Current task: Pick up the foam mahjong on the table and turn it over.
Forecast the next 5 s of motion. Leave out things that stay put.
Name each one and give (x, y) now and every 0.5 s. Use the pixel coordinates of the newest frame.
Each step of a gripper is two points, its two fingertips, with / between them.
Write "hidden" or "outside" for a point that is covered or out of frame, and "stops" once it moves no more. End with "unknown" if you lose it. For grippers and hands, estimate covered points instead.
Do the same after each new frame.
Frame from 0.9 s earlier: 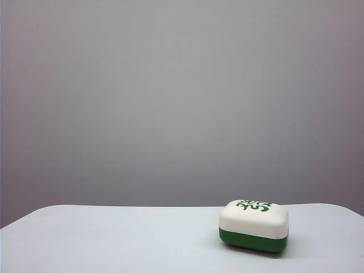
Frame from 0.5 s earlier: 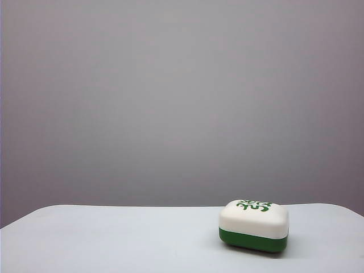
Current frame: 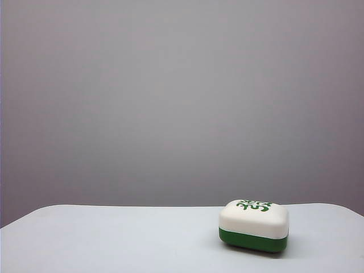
green and white foam mahjong tile: (254, 226) (254, 226) (254, 226) (254, 226) (253, 226) (267, 217) (273, 205) (249, 217) (222, 229) (208, 232) (205, 234)
robot's left gripper: outside outside (17, 55)/(17, 55) (43, 61)/(43, 61) (49, 58)/(49, 58) (48, 62)/(48, 62) (45, 65)/(45, 65) (44, 65)/(44, 65) (41, 71)/(41, 71) (36, 73)/(36, 73) outside
robot's right gripper: outside outside (284, 121)/(291, 123) (259, 170)/(277, 175) (264, 199)/(286, 208) (268, 208)/(269, 208) (301, 187)/(303, 186) (254, 194)/(255, 193) (191, 220)/(206, 220) (191, 153)/(199, 155) (251, 97)/(259, 100)

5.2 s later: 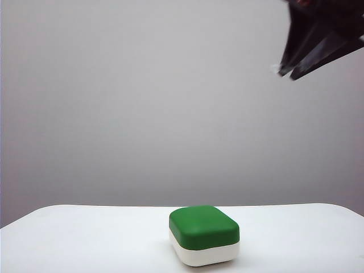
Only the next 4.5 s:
robot's right gripper: (277, 73)/(287, 76) (351, 38)/(362, 42) outside outside outside outside outside outside outside outside

